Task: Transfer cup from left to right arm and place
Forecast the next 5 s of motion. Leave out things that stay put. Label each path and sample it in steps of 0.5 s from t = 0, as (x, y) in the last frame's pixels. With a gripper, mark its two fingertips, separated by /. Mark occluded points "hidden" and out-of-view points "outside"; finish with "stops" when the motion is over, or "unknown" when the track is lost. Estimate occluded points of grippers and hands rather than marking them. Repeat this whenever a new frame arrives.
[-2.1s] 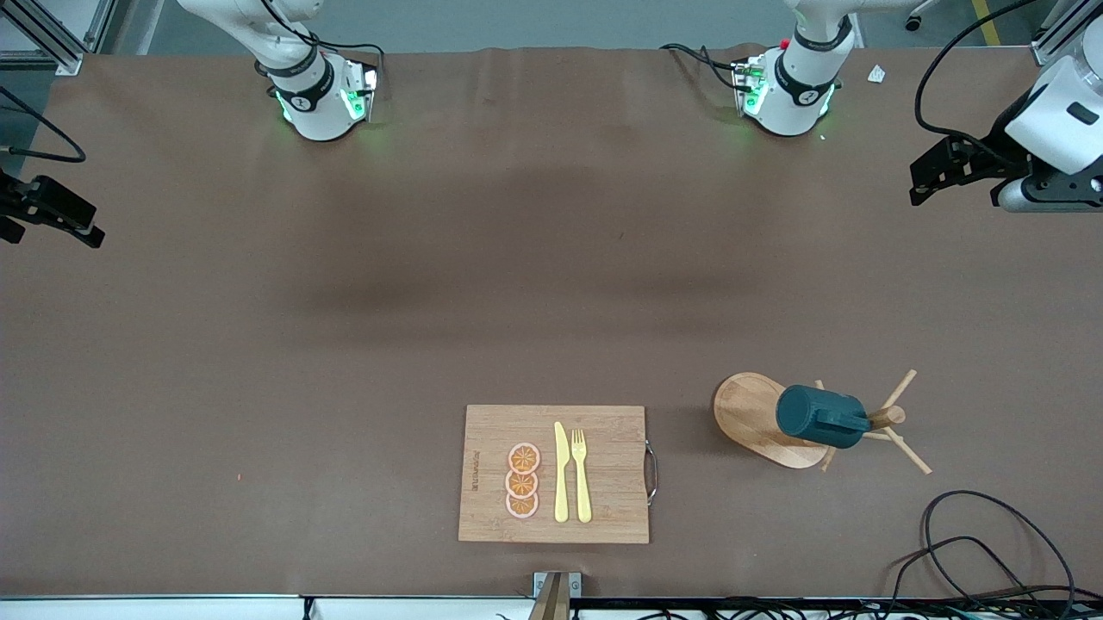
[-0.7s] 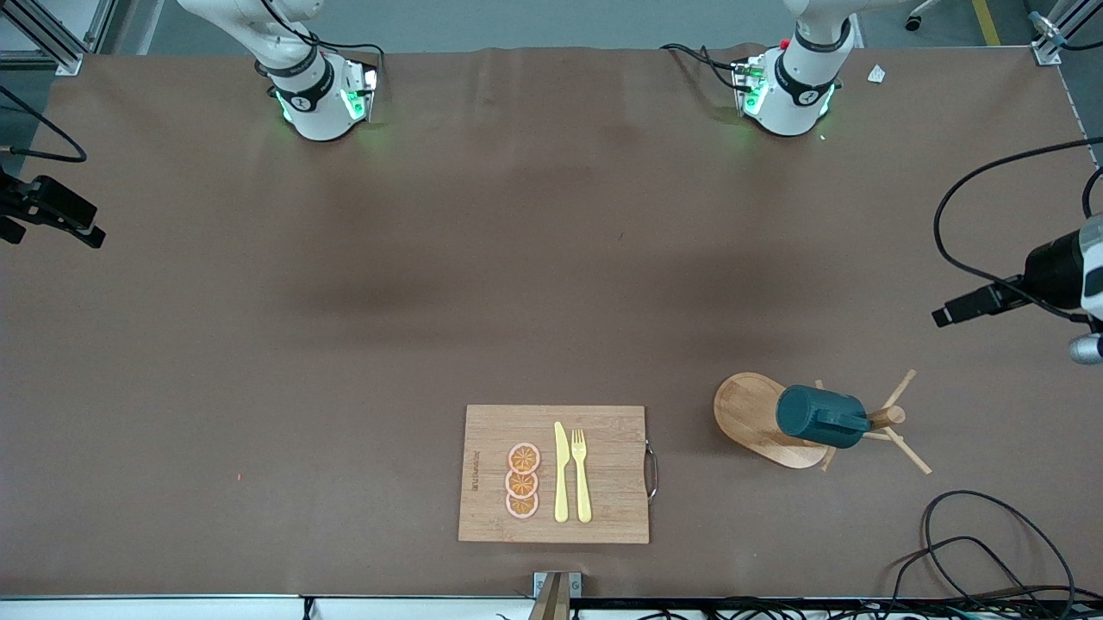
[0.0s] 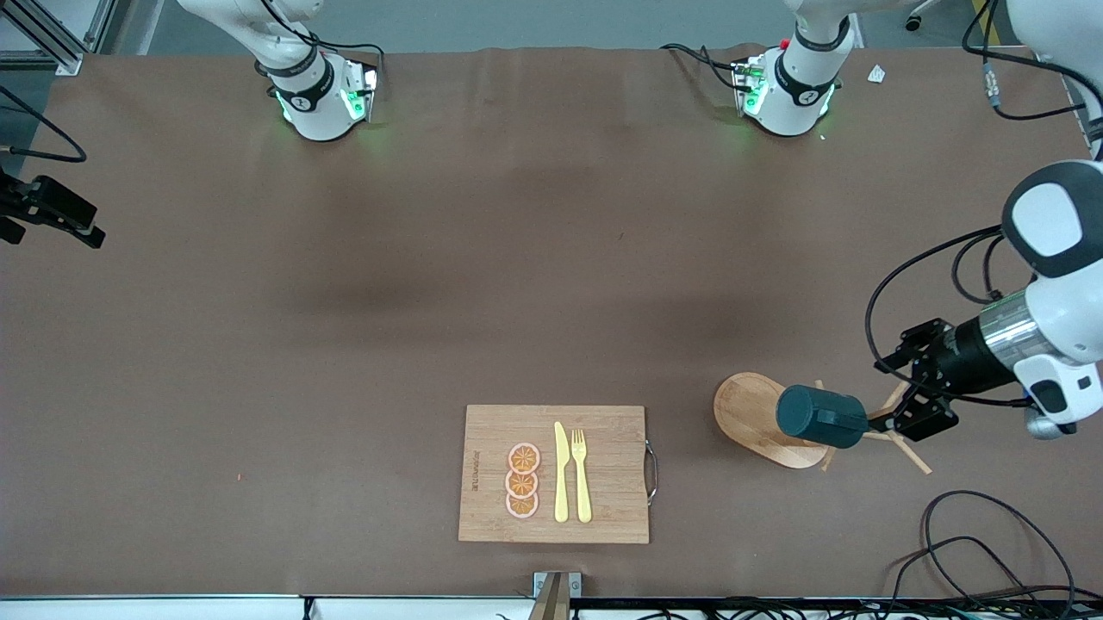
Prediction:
dark teal cup: (822, 415) (822, 415) (822, 415) (821, 415) (807, 410) (763, 399) (719, 388) (659, 378) (591, 362) (545, 330) (525, 309)
robot's left gripper: (874, 427)/(877, 373) (860, 448)/(853, 389) (838, 447)/(833, 390) (823, 446)/(821, 390) (817, 443)/(816, 394) (820, 447)/(818, 398) (765, 427)/(772, 378) (629, 391)/(656, 355) (562, 369)/(599, 347) (522, 338)/(559, 324) (495, 304)/(537, 294)

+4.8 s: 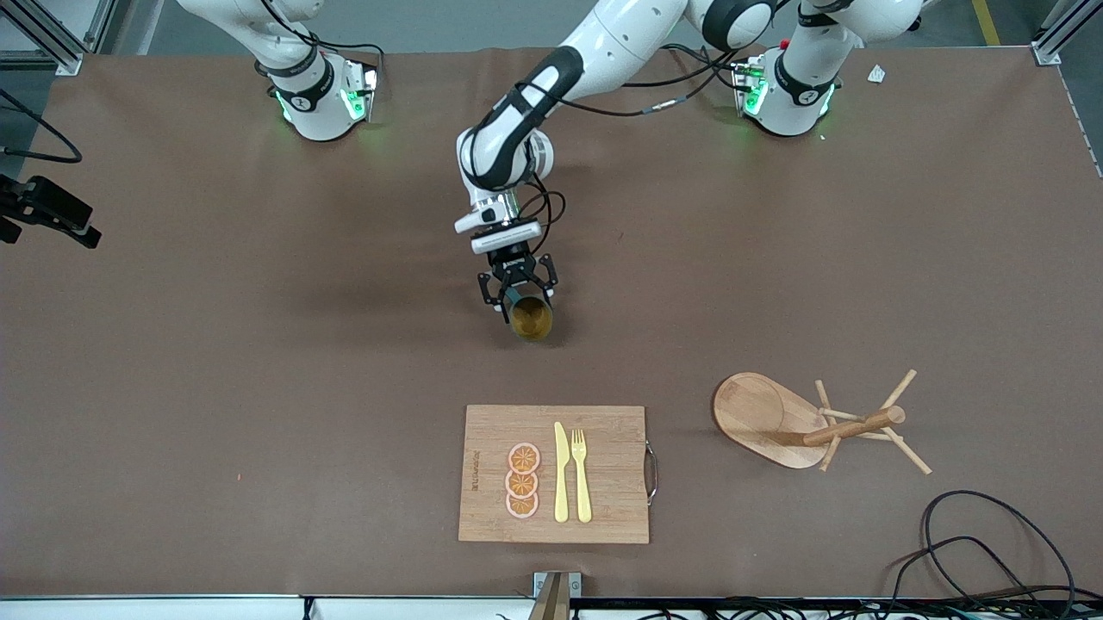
dark teal cup: (529, 312) (521, 305) (515, 301) (515, 301) (515, 301) (515, 301) (515, 301) (515, 301) (515, 301) (515, 301) (485, 313)
robot's left gripper: (510, 321)/(547, 310) (489, 294)/(532, 285) (475, 250)/(517, 238) (472, 228)/(521, 210) (528, 259)/(580, 232) (617, 242)/(677, 211) (684, 269)/(747, 243) (767, 279)/(829, 247) (848, 284)/(908, 255) (937, 262)/(1009, 252) (935, 224)/(1011, 226)
robot's right gripper: (19, 237)/(93, 241) (19, 237)/(93, 241) (19, 237)/(93, 241) (21, 237)/(95, 241) (77, 263)/(143, 264) (229, 311)/(284, 319) (385, 312)/(432, 334) (480, 296)/(523, 320) (514, 289)/(553, 312) (528, 298)/(539, 304) (530, 302)/(532, 304)

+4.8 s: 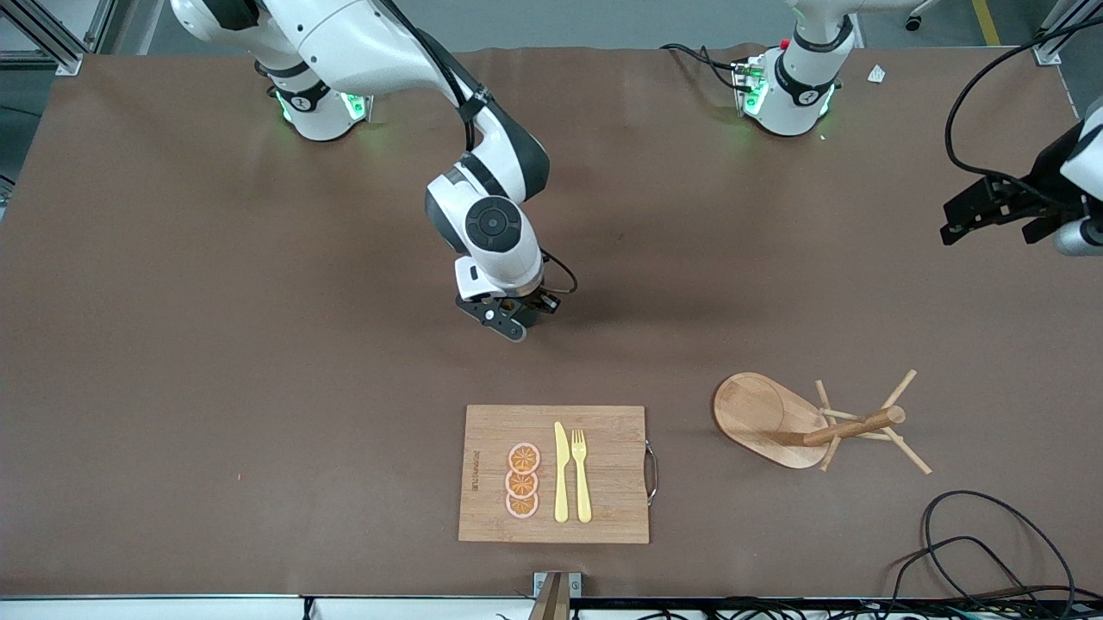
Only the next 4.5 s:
dark teal cup: (515, 301) (428, 334) (340, 366) (253, 398) (244, 393) stops
robot's left gripper: (945, 240)/(1021, 238) (912, 200)/(988, 204) (918, 203)/(992, 205) (907, 205)/(977, 195) (901, 201)/(972, 192) stops
robot's right gripper: (530, 302)/(532, 303) (506, 324)/(508, 325) (360, 387)/(363, 387) (259, 392)/(262, 392) (246, 385)/(249, 385) (237, 389)/(258, 388) (141, 382)/(199, 380) (43, 323)/(112, 323) outside/(70, 241) outside/(69, 226)

